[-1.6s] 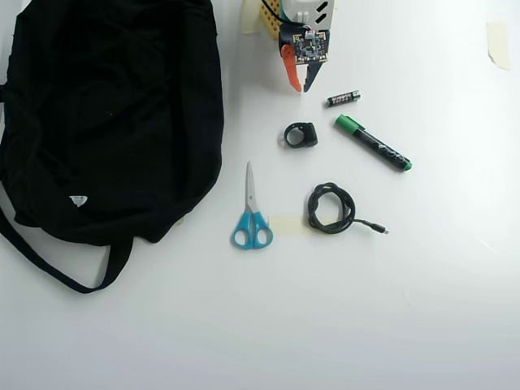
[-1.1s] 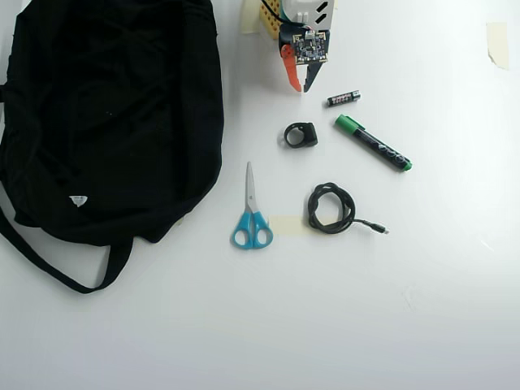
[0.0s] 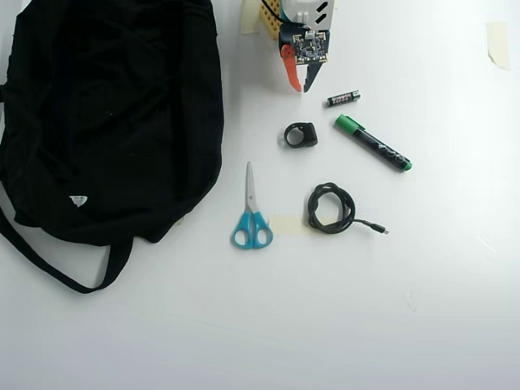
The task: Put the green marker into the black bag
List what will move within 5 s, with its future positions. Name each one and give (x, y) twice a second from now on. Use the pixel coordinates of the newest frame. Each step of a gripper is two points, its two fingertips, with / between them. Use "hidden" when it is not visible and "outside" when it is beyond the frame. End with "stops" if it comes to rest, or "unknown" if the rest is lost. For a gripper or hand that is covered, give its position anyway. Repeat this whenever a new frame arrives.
gripper: (306, 90)/(306, 90) (306, 90)/(306, 90) (306, 90)/(306, 90) (306, 90)/(306, 90) (306, 90)/(306, 90) (306, 90)/(306, 90) (306, 90)/(306, 90) (310, 90)/(310, 90) (331, 99)/(331, 99) (368, 118)/(368, 118) (445, 115)/(445, 115)

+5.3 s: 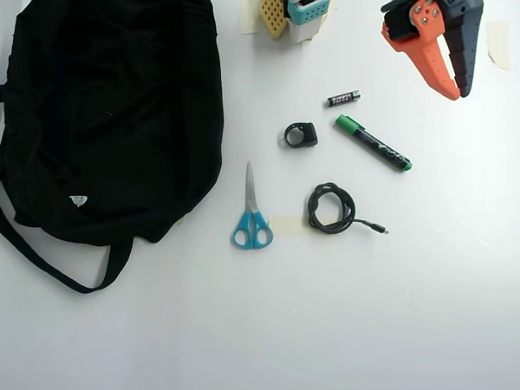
gripper: (464, 110)/(464, 110) (431, 91)/(431, 91) (421, 80)/(421, 80) (400, 84)/(400, 84) (401, 119)/(401, 119) (393, 124)/(393, 124) (370, 124)/(370, 124) (377, 129)/(377, 129) (385, 135)/(385, 135) (394, 138)/(397, 155) (410, 132)/(412, 151)

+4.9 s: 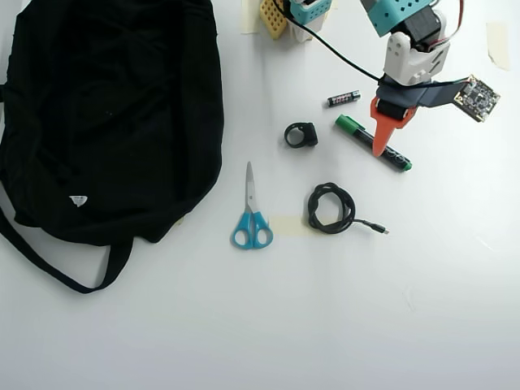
green and black marker: (374, 143) (374, 143) (374, 143) (374, 143) (374, 143) (375, 142) (378, 138) (384, 135) (404, 132) (419, 121) (386, 102)
gripper: (406, 134)/(408, 154) (400, 127)/(401, 146) (393, 135)/(393, 155) (391, 139)/(391, 158) (390, 140)/(389, 159) (389, 140)/(389, 156) (388, 141)/(388, 146) (390, 140)/(390, 144) (422, 137)/(422, 142) (431, 128)/(431, 133) (407, 115)/(406, 119)

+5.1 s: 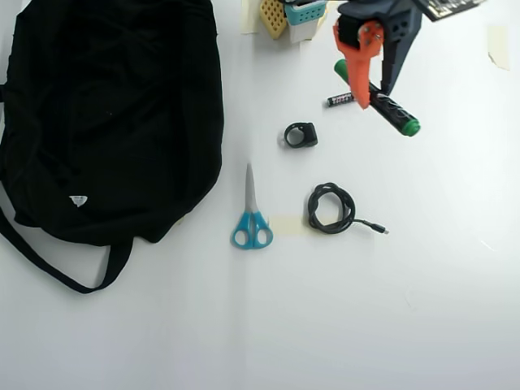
green and black marker: (377, 98) (233, 84) (112, 7) (124, 62) (123, 70) (121, 79) (120, 85) stops
gripper: (387, 114)/(384, 118) (246, 107)/(239, 107) (113, 22)/(105, 16) (124, 73)/(119, 70) (150, 96)/(149, 96) (347, 93)/(347, 93) (338, 75)/(338, 75) (327, 81)/(327, 81) (320, 86)/(320, 86) (309, 90)/(309, 90) (309, 90)/(309, 90)

